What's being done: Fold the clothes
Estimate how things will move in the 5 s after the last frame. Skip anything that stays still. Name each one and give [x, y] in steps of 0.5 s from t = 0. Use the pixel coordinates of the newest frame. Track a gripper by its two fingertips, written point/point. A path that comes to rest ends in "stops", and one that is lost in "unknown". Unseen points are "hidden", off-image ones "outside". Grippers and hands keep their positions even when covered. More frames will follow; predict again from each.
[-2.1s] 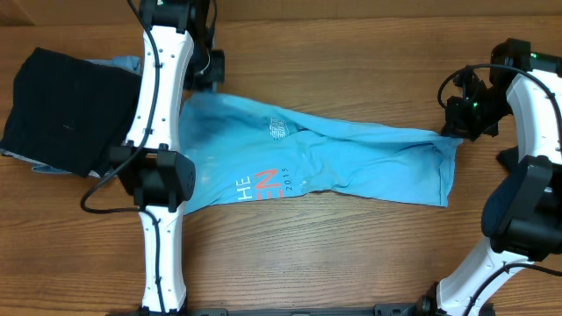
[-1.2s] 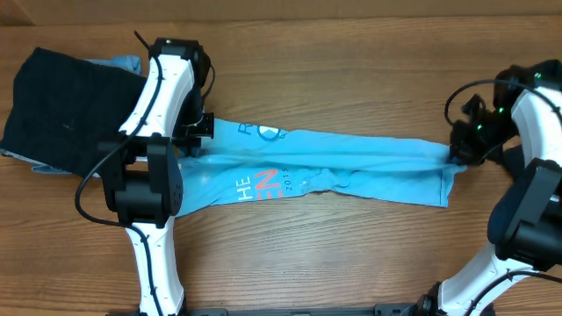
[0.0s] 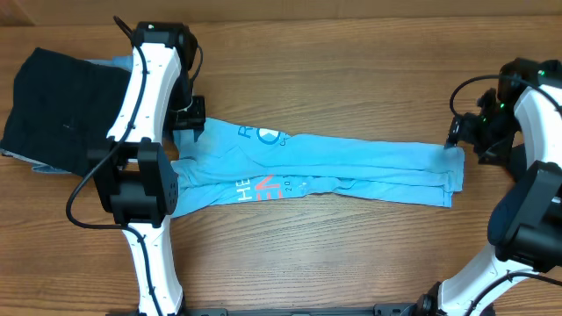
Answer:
light blue T-shirt: [300, 167] [300, 167] [301, 167] [303, 165] [312, 165] stops
robot's left gripper: [175, 142]/[195, 140] [230, 156]/[230, 156] [222, 175]/[222, 175] [201, 168]/[201, 168] [201, 122]/[201, 122] [259, 142]/[259, 142] [262, 147]/[262, 147] stops
robot's right gripper: [445, 148]/[478, 162] [420, 157]/[421, 157] [417, 178]/[418, 178] [428, 175]/[429, 175] [437, 143]/[438, 143] [334, 143]/[335, 143] [313, 169]/[316, 167] [314, 170]/[318, 168] [318, 205]/[320, 205] [299, 155]/[299, 154] [288, 165]/[289, 165]

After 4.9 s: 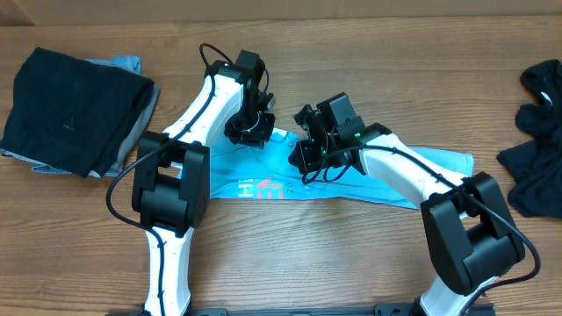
robot's left gripper: [260, 146]/[262, 146] [257, 143]/[267, 144] [257, 142]/[267, 144] [257, 142]/[267, 144] [257, 143]/[267, 144] [264, 146]/[266, 146] [275, 166]/[275, 166] [247, 185]/[247, 185] [222, 179]/[222, 179] [226, 119]/[226, 119] [235, 137]/[236, 137]
robot's right gripper: [290, 162]/[290, 162] [285, 164]/[285, 164] [278, 174]/[278, 174] [284, 183]/[284, 183] [294, 184]/[294, 184] [295, 174]/[295, 174] [384, 179]/[384, 179] [428, 198]/[428, 198] [434, 204]/[434, 204] [448, 156]/[448, 156] [438, 162]/[438, 162]

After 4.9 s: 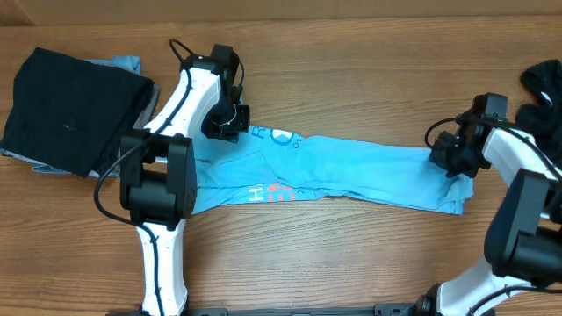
light blue T-shirt: [314, 169] [314, 167] [313, 166] [313, 167] [311, 163] [306, 161] [306, 161] [306, 161] [310, 160] [322, 158] [333, 155]
robot's left gripper: [236, 140]/[236, 140] [224, 133]/[224, 133] [210, 127]/[217, 126] [220, 170]/[221, 170] [213, 163]/[213, 163] [200, 145]/[205, 145] [208, 120]/[246, 115] [213, 120]/[251, 114] stops
robot's right gripper: [437, 162]/[437, 162] [445, 155]/[448, 156] [460, 165]/[468, 169] [446, 184]/[452, 188] [449, 178]/[454, 182] [446, 171]/[460, 181] [461, 162]/[493, 184] [439, 167]/[460, 180] [444, 174]/[445, 174] [486, 152]/[487, 152] [465, 119]/[466, 119]

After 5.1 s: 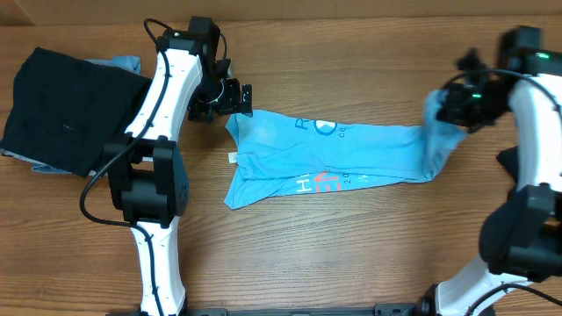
light blue T-shirt: [335, 154] [316, 156] [315, 158] [313, 159] stops
robot's left gripper: [213, 120]/[251, 114] [213, 120]/[251, 114] [213, 120]/[251, 114] [213, 120]/[251, 114] [213, 120]/[251, 114] [213, 120]/[251, 114] [213, 120]/[251, 114] [216, 108]/[253, 102] [212, 139]/[249, 139] [223, 129]/[223, 129] [221, 145]/[257, 167]
robot's right gripper: [438, 118]/[438, 118] [356, 139]/[358, 139] [329, 147]/[353, 142] [337, 166]/[344, 165] [329, 177]/[334, 177] [324, 147]/[332, 145] [312, 135]/[324, 129] [397, 120]/[432, 130] [404, 120]/[439, 130] stops

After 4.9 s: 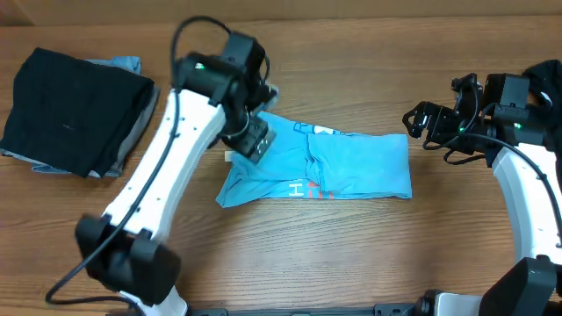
robot's left gripper: [223, 130]/[260, 151] [217, 175]/[248, 190] [226, 190]/[238, 195] [235, 184]/[235, 184] [230, 162]/[233, 163] [229, 155]/[235, 158] [217, 199]/[230, 205] [216, 198]/[230, 205] [221, 195]/[222, 195] [223, 173]/[223, 173] [229, 155]/[230, 155]

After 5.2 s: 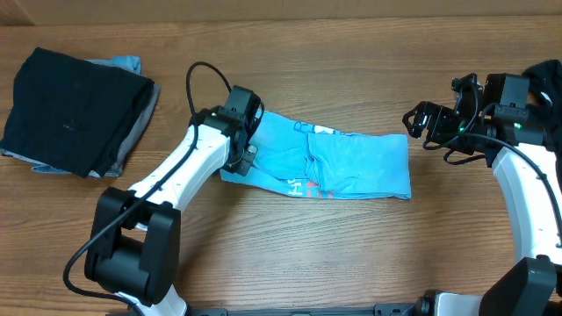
robot's left gripper: [229, 159]/[230, 160] [225, 172]/[226, 172] [206, 172]/[226, 180] [209, 153]/[238, 156] [224, 182]/[254, 179] [221, 174]/[251, 169] [223, 171]/[254, 166] [221, 182]/[252, 181] [220, 176]/[251, 175] [225, 168]/[254, 168] [225, 169]/[253, 176]

